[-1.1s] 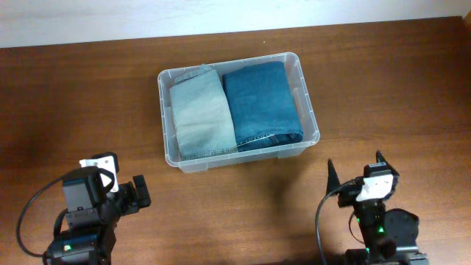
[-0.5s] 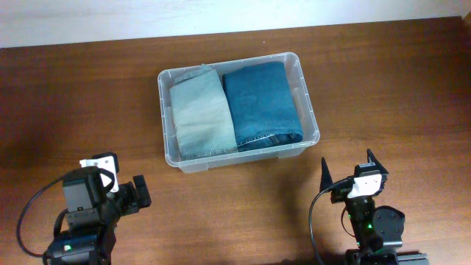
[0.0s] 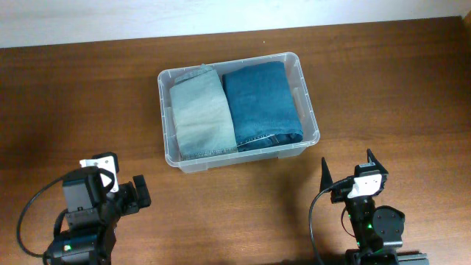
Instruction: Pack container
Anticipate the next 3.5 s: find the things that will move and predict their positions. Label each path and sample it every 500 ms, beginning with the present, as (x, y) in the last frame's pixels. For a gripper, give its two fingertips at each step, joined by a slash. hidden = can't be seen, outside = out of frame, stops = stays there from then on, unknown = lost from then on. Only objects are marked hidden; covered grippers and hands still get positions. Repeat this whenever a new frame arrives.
robot's left gripper: (102, 189)/(142, 180) (101, 191)/(142, 181) (106, 173)/(147, 168) (109, 173)/(151, 171) stops

